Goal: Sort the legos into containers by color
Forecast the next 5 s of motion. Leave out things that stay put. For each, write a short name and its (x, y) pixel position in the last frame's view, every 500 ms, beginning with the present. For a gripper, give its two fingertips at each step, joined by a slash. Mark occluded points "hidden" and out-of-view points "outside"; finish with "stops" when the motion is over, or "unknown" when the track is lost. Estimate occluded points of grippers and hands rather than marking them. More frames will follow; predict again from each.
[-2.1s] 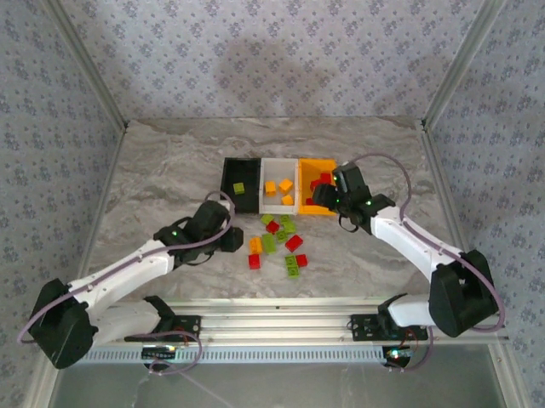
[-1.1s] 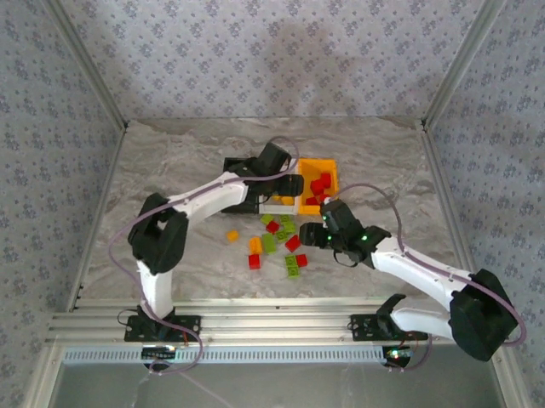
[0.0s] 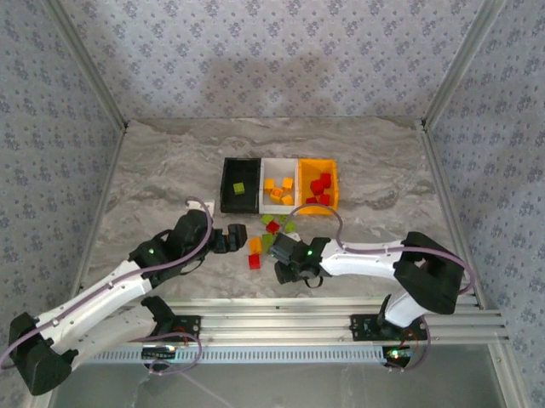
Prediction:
red brick: (254, 262) (254, 262) (254, 262) (254, 262) (254, 262) hidden hidden hidden hidden hidden (308, 177)
robot's left gripper: (213, 230)/(242, 229) (206, 233)/(235, 232) (197, 244)/(226, 240) (197, 248)/(225, 244) (211, 250)/(237, 250) (242, 258)/(263, 262) (251, 259)/(260, 261) (272, 226)/(280, 228) (313, 180)/(321, 182) (312, 176)/(332, 179) (265, 195)/(292, 199)
robot's right gripper: (283, 273)/(298, 268) (289, 271)/(298, 268) (240, 199)/(248, 197) (231, 183)/(245, 181) (246, 179)/(262, 177) (285, 212)/(302, 210) (298, 217)/(316, 216) (314, 229)/(331, 230) (321, 237)/(338, 239) (320, 239)/(337, 241) (302, 243)/(320, 243)

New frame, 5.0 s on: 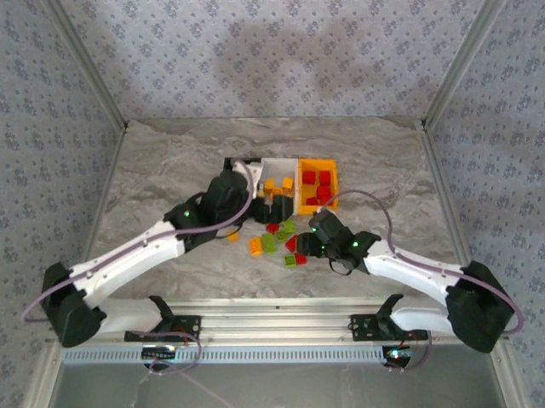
red brick: (294, 243) hidden hidden hidden hidden hidden hidden (308, 192) stops
robot's left gripper: (264, 196)/(291, 201) (228, 228)/(256, 230) (223, 233)/(251, 234) (219, 234)/(247, 234) (216, 236)/(244, 236) (212, 239)/(240, 238) (211, 239)/(240, 239) (212, 240)/(240, 240) (218, 240)/(246, 243) (218, 237)/(239, 235) (219, 236)/(232, 234)
robot's right gripper: (301, 243)/(320, 243) (284, 246)/(304, 241) (303, 243)/(323, 240) (298, 236)/(317, 236) (306, 236)/(315, 236) (306, 220)/(314, 220) (310, 179)/(318, 181) (304, 175)/(320, 180) (301, 211)/(319, 213) (308, 218)/(326, 220) (312, 220)/(330, 222)

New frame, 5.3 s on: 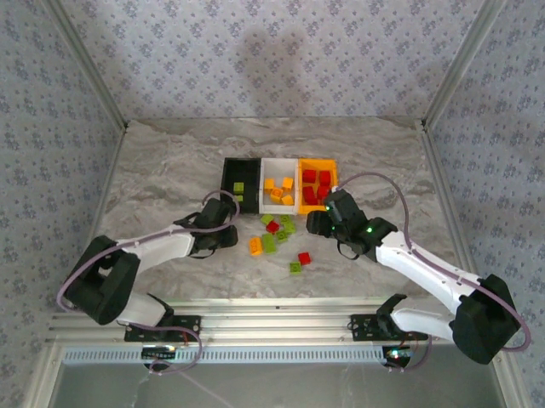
small green brick: (295, 268) (295, 268) (295, 268) (295, 268) (295, 268) hidden hidden hidden hidden (246, 193) (246, 197)
robot's left gripper: (223, 237)/(232, 236) (247, 197)/(256, 196) (275, 179)/(286, 179) (272, 177)/(298, 176) (245, 215)/(273, 218) (215, 236)/(243, 236) (207, 237)/(236, 236) (201, 237)/(230, 235) (193, 247)/(222, 243) (192, 249)/(220, 245) (208, 250)/(236, 248)
robot's right gripper: (312, 220)/(330, 222) (314, 222)/(332, 225) (317, 223)/(335, 226) (316, 228)/(334, 231) (299, 254)/(318, 252) (289, 274)/(307, 269) (286, 270)/(300, 266) (277, 257)/(285, 254) (238, 195)/(246, 194) (232, 180)/(248, 179) (249, 187)/(267, 185)

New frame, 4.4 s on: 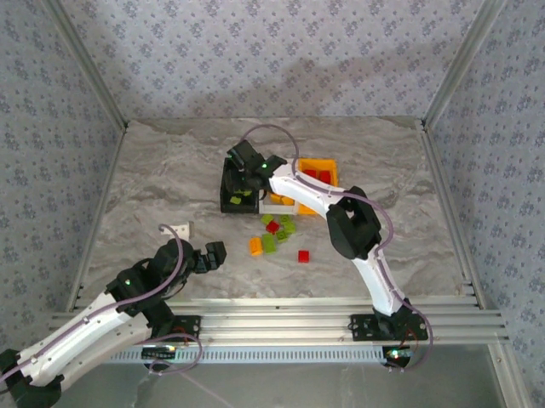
long orange brick: (255, 246) (255, 246) hidden (255, 246) (254, 241) hidden hidden (274, 180) stops
robot's left gripper: (192, 248)/(221, 245) (201, 249)/(230, 247) (238, 247)/(260, 246) (248, 246)/(262, 243) (251, 243)/(258, 241) (269, 190)/(277, 189) (272, 174)/(284, 175) (266, 172)/(291, 173) (238, 209)/(267, 210) (212, 241)/(240, 239) (211, 243)/(239, 239)
robot's right gripper: (233, 182)/(248, 181) (243, 183)/(261, 181) (281, 211)/(299, 210) (294, 208)/(312, 208) (300, 209)/(318, 210) (312, 216)/(330, 219) (317, 226)/(335, 229) (302, 247)/(321, 248) (299, 257)/(314, 256) (300, 226)/(309, 226) (314, 180)/(325, 182)

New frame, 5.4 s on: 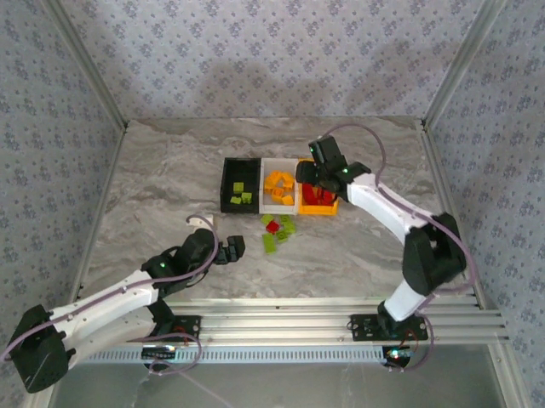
long green brick: (269, 243) (269, 243) hidden hidden hidden hidden hidden hidden (247, 179) stops
robot's left gripper: (211, 241)/(239, 239) (241, 231)/(266, 234) (252, 243)/(270, 248) (241, 246)/(262, 251) (252, 241)/(262, 245) (247, 239)/(254, 241) (232, 182)/(240, 182) (233, 173)/(249, 170) (231, 177)/(256, 174) (208, 228)/(234, 223) (202, 232)/(229, 226)
robot's right gripper: (302, 172)/(320, 175) (305, 213)/(323, 214) (315, 214)/(333, 217) (317, 212)/(335, 215) (322, 212)/(340, 215) (324, 211)/(343, 214) (325, 212)/(343, 216) (325, 217)/(344, 221) (314, 220)/(332, 224) (280, 231)/(300, 230) (274, 237)/(291, 235)

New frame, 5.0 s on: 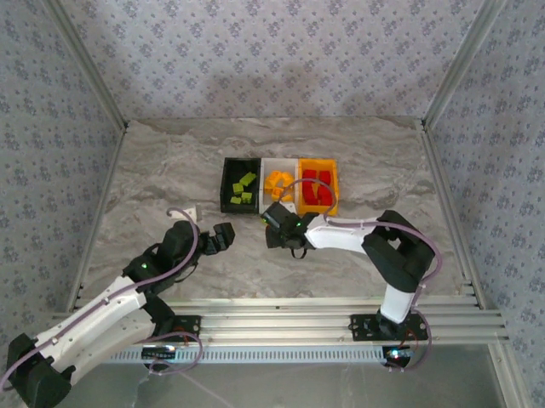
small green brick: hidden hidden hidden (290, 226) (290, 226) (290, 226) hidden hidden hidden (238, 191) (235, 192)
robot's left gripper: (202, 232)/(229, 226) (201, 232)/(227, 226) (197, 239)/(223, 232) (195, 243)/(221, 236) (195, 244)/(221, 237) (200, 244)/(226, 237) stops
robot's right gripper: (274, 237)/(291, 235) (277, 237)/(285, 236) (245, 204)/(254, 203) (234, 181)/(247, 180) (238, 179)/(256, 177) (282, 216)/(302, 216) (284, 226)/(302, 225) (284, 226)/(295, 224) (273, 224)/(281, 222) (238, 183)/(247, 182) (230, 173)/(247, 170)

